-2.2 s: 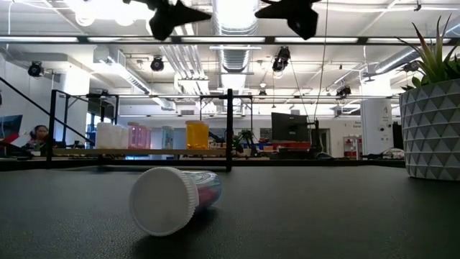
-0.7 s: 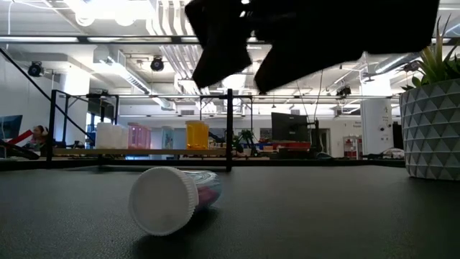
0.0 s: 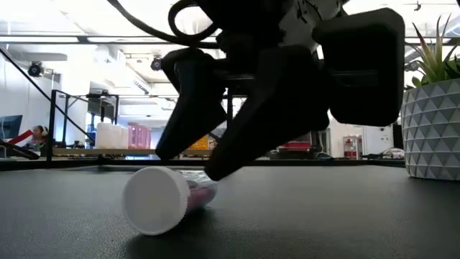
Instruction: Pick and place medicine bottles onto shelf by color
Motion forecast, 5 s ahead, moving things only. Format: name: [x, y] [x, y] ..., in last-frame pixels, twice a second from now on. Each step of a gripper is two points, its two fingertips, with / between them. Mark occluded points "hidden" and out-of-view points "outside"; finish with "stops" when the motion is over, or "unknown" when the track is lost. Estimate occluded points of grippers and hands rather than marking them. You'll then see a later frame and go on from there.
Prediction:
blue pill bottle with white cap and red pills: [170, 199] [177, 199] [174, 199] [175, 199] [176, 199] [177, 199] [174, 198] [166, 197] [198, 158] [248, 106] hidden
right gripper: [162, 159]/[213, 179] [178, 189]/[233, 212] [184, 198]/[224, 212] [192, 171]/[216, 181] [200, 135]/[209, 142] [197, 135]/[199, 141] [188, 161]/[195, 168] [183, 191]/[200, 203] [210, 162]/[231, 174] [249, 109]/[272, 121] outside

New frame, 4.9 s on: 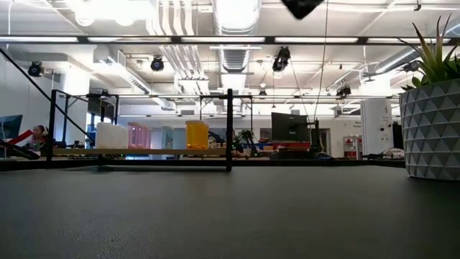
blue pill bottle with white cap and red pills: hidden hidden hidden hidden hidden hidden hidden hidden [213, 26] [195, 60] [179, 91]
left gripper: outside outside outside outside outside outside outside outside [206, 20]/[213, 11] [190, 54]/[198, 47] [175, 85]/[183, 79]

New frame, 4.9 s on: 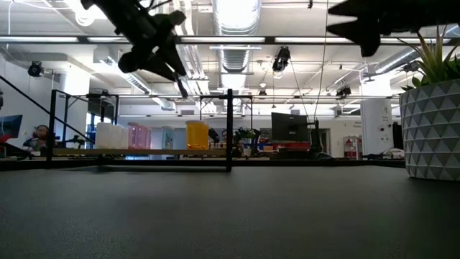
blue pill bottle with white cap and red pills: [181, 87] [170, 106] [167, 115] [166, 122] [165, 130] [164, 134] [163, 134] [162, 135] stops
left gripper: [177, 81]/[185, 75] [165, 100]/[175, 96] [163, 108]/[172, 106] [162, 114]/[172, 114] [160, 121]/[171, 122] [159, 125]/[170, 127] [158, 126]/[169, 127] [157, 126]/[168, 128] [155, 129]/[166, 129] [155, 127]/[166, 128] [155, 121]/[168, 119]
right gripper: [326, 29]/[328, 11] [331, 48]/[333, 30] [337, 53]/[340, 37] [337, 60]/[339, 44] [337, 67]/[338, 51] [336, 71]/[338, 55] stops

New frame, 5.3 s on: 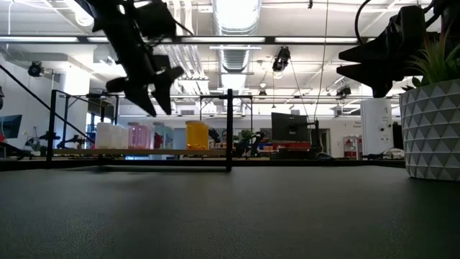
left gripper: [155, 117]/[170, 114] [146, 68]/[157, 61] [138, 69]/[147, 61] [136, 74]/[143, 64] [141, 84]/[146, 72] [140, 92]/[144, 80] [138, 97]/[143, 85] [133, 87]/[135, 73] [127, 75]/[129, 60] stops

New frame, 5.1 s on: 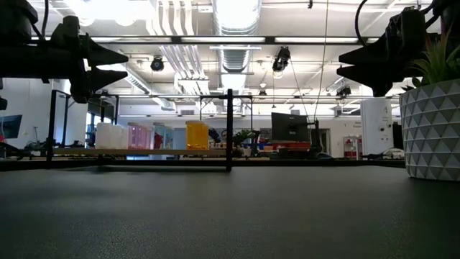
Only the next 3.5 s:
right gripper: [336, 71]/[339, 59] [349, 51]/[350, 38] [361, 31]/[362, 17] [367, 20]/[369, 6] stops

